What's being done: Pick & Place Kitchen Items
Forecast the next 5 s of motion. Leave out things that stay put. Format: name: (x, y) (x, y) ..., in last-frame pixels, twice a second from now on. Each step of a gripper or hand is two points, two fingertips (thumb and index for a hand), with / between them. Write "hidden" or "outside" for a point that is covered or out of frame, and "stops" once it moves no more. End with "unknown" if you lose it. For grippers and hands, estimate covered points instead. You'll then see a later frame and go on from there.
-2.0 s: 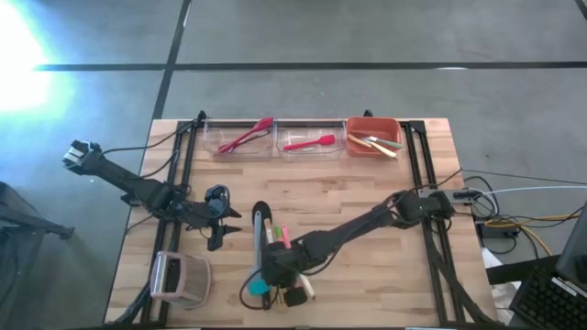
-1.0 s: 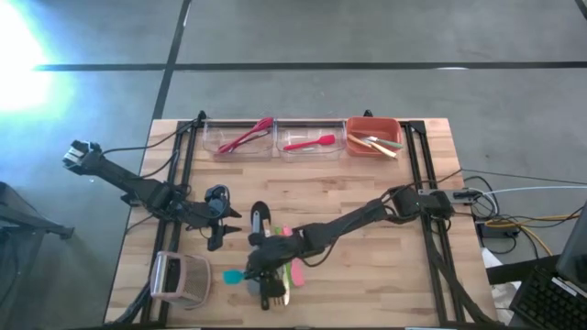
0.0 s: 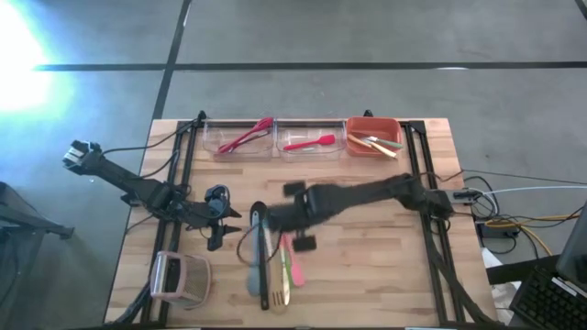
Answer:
teal spatula: hidden hidden (307, 126) (310, 129) (311, 136) (311, 140) (310, 143) stops
hand on the right: outside outside (332, 328)/(326, 321) (338, 326)/(330, 314) (343, 323)/(332, 309) (343, 322)/(332, 306) (342, 320)/(331, 303) (339, 317)/(329, 300) (338, 322)/(330, 308) (337, 328)/(330, 321) outside
robot's right gripper: (292, 219)/(292, 218) (299, 160)/(299, 159) (296, 133)/(296, 133) (304, 136)/(304, 136) (305, 139)/(305, 138) (303, 143)/(303, 142) (307, 146)/(306, 146) (305, 145)/(304, 142) (306, 142)/(305, 138) (302, 144)/(302, 142) (303, 166)/(303, 166)

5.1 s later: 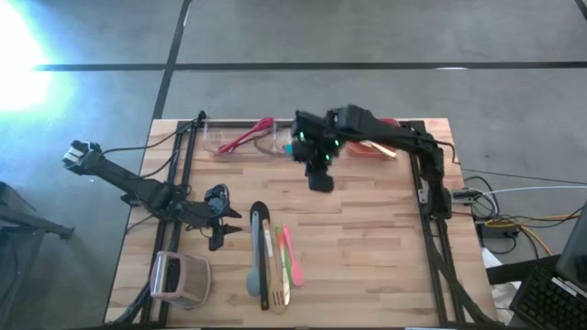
grey-blue spoon: (255, 255) (255, 255) (255, 255) (255, 255) (255, 255) (255, 255) (255, 255) (257, 255) (256, 254) (253, 248) (252, 241)
black serving spoon: (262, 253) (262, 253) (262, 253) (262, 253) (262, 253) (262, 253) (262, 253) (264, 254) (264, 252) (261, 247) (261, 240)
robot's left gripper: (242, 217)/(242, 228) (242, 216)/(243, 228) (244, 217)/(244, 229) (242, 227)/(242, 238) (245, 238)/(248, 247) (250, 246)/(254, 255) (251, 249)/(255, 257) (256, 254)/(260, 262) (252, 243)/(259, 250) (248, 235)/(255, 241) (247, 224)/(255, 231)
robot's right gripper: (307, 177)/(307, 177) (339, 209)/(339, 209) (358, 204)/(358, 204) stops

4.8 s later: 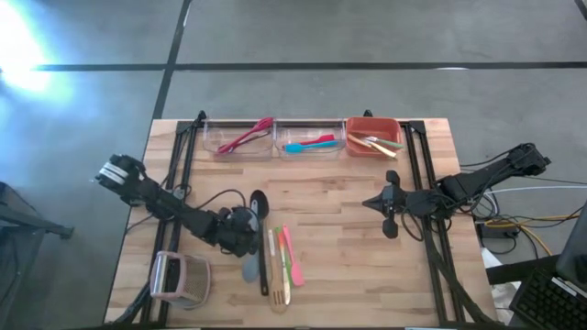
grey-blue spoon: (252, 242) (251, 239) (248, 236) (252, 239) (256, 238) (251, 219) (247, 172) (242, 138) (245, 130) (246, 135) (247, 137)
robot's left gripper: (248, 225)/(256, 232) (248, 224)/(253, 229) (253, 228)/(255, 230) (262, 232)/(263, 235) (266, 232)/(268, 235) (262, 210)/(263, 213) (255, 161)/(256, 164) (249, 129)/(251, 132) (252, 122)/(253, 125) (254, 127)/(255, 130) (250, 125)/(256, 133)

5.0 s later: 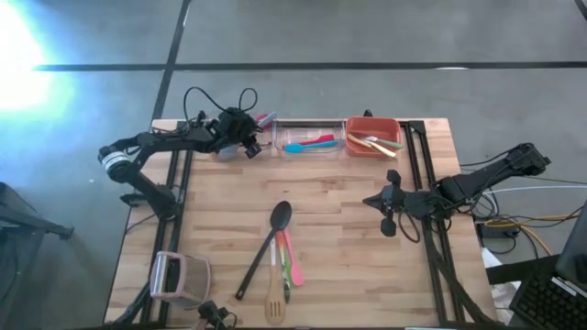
robot's left gripper: (250, 125)/(256, 133) (244, 121)/(252, 131) (250, 147)/(254, 159) (250, 195)/(251, 208) (251, 221)/(252, 232) (245, 224)/(246, 236) (245, 216)/(247, 228) (247, 213)/(248, 227) (247, 204)/(249, 217) (243, 207)/(245, 220) (239, 207)/(242, 220)
robot's right gripper: (363, 202)/(363, 202) (362, 202)/(362, 202) (360, 199)/(360, 199) (358, 193)/(358, 193) (344, 196)/(344, 196) (324, 218)/(324, 215) (307, 237)/(311, 228) (293, 253)/(300, 246) (286, 271)/(293, 263) (289, 277)/(295, 267) (290, 281)/(298, 268)

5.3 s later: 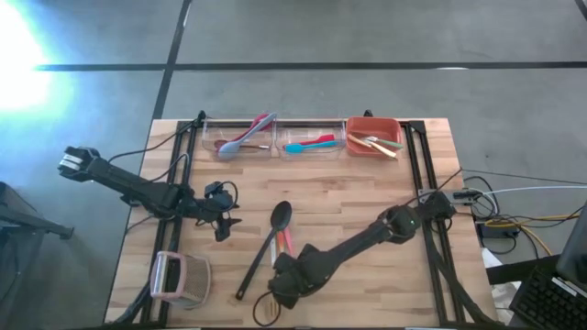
green spatula: (285, 257) (284, 257) (284, 257) (284, 257) (284, 257) (284, 257) (284, 257) (284, 257) (283, 258) (279, 262) (274, 264)
orange-handled table knife: (284, 269) (283, 268) (283, 268) (283, 268) (283, 268) (283, 267) (283, 266) (283, 266) (282, 267) (279, 277) (276, 281)
wooden slotted spatula: (273, 280) (273, 280) (273, 280) (273, 280) (273, 280) (273, 280) (273, 280) (273, 280) (271, 281) (264, 286) (261, 292)
robot's right gripper: (290, 283)/(298, 270) (292, 276)/(299, 265) (296, 271)/(297, 269) (298, 275)/(299, 273) (302, 285)/(304, 270) (297, 289)/(303, 267) (297, 286)/(301, 264) (294, 280)/(299, 260) (297, 277)/(300, 265) (302, 276)/(303, 274) (305, 272)/(305, 271)

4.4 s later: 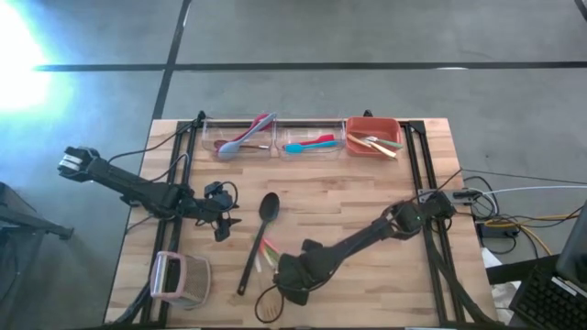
pink spatula: (284, 258) (296, 253) (307, 248) (328, 233) (356, 204) (346, 169) (326, 133) (319, 128) (315, 131) (312, 134) (311, 138)
orange-handled table knife: (280, 276) (276, 281) (273, 285) stops
wooden slotted spatula: (265, 285) (261, 291) (258, 297) stops
robot's right gripper: (301, 277)/(303, 272) (304, 272)/(304, 272) (324, 261)/(324, 260) (347, 247)/(347, 247) (373, 222)/(373, 222) (369, 180)/(369, 179) (342, 142)/(343, 141) (336, 129)/(336, 129) (328, 129)/(328, 129) (325, 136)/(325, 136) (326, 137)/(326, 137)

